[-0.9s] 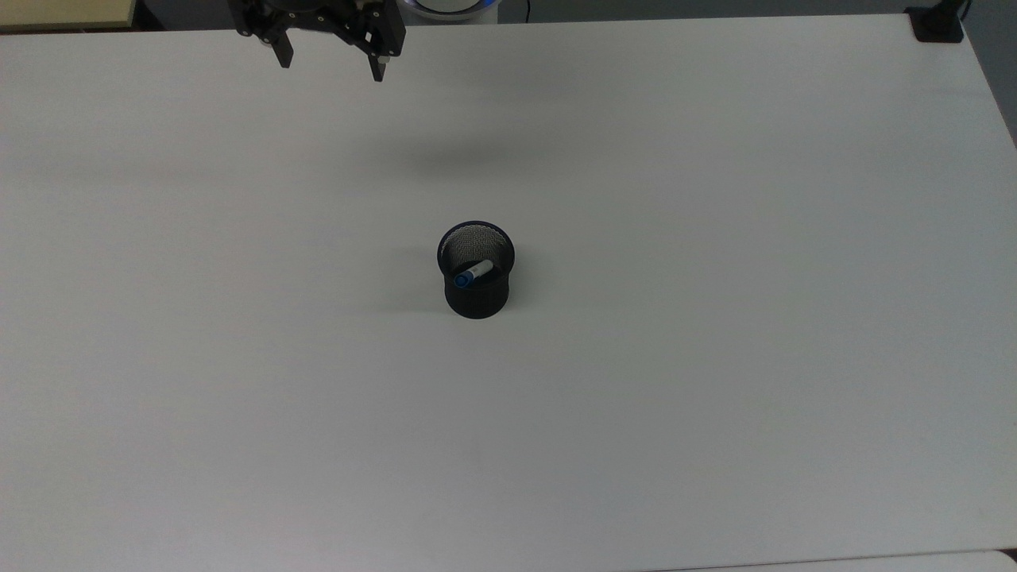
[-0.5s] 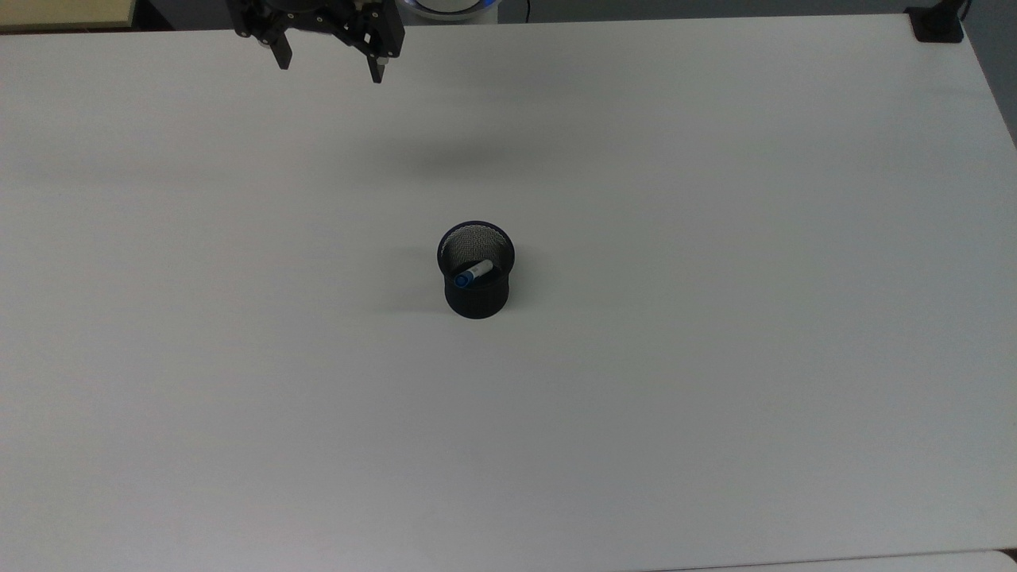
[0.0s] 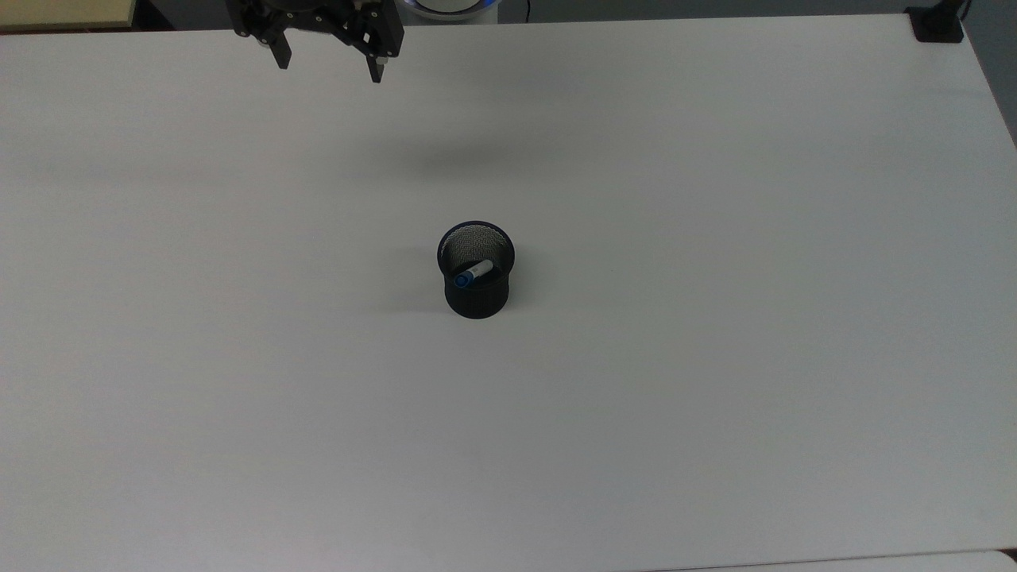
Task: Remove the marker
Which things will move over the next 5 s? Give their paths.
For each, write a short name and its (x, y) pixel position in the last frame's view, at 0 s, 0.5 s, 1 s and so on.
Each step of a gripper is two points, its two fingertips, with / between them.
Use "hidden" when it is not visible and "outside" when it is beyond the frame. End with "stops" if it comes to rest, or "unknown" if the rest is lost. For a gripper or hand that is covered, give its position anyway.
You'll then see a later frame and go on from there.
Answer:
white marker with blue cap: (475, 273) (475, 273) (475, 273) (475, 273) (475, 273) (475, 273) (474, 273) (465, 273) (457, 256) (465, 156) (475, 88)
gripper: (293, 69)/(376, 80) (291, 76)/(375, 88) (324, 192)/(405, 202) (396, 241)/(473, 249) (433, 267)/(500, 276) (442, 277)/(485, 283) (450, 281)/(475, 284) (450, 284)/(465, 286) (441, 262)/(458, 265) (455, 170)/(472, 172) (474, 105)/(489, 103)

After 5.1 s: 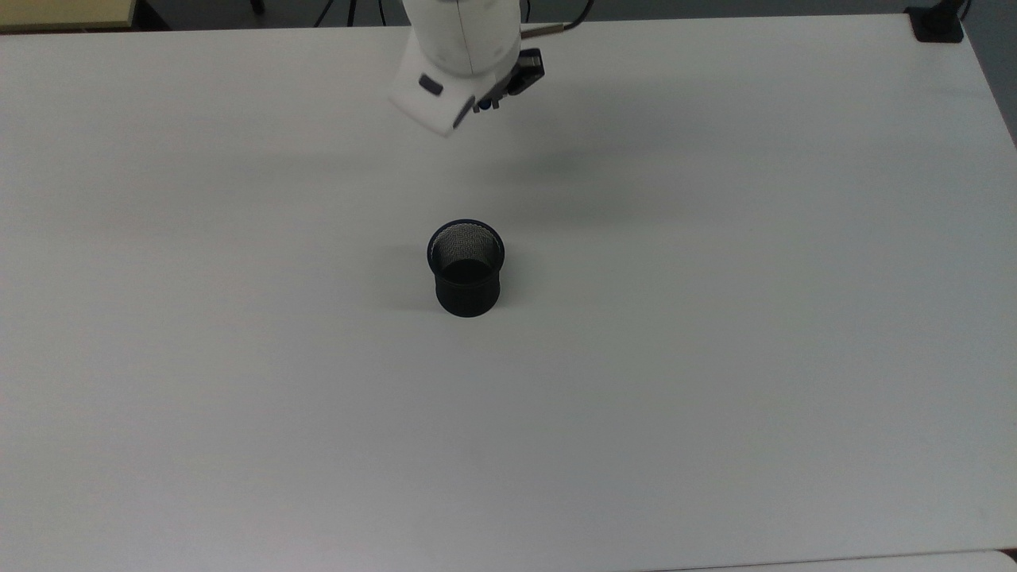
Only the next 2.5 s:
white marker with blue cap: (478, 76) hidden hidden (493, 145) stops
gripper: (478, 107)/(492, 104) (482, 138)/(495, 134) (482, 173)/(506, 167) (470, 178)/(513, 167) (370, 123)/(449, 114) (319, 94)/(402, 98)

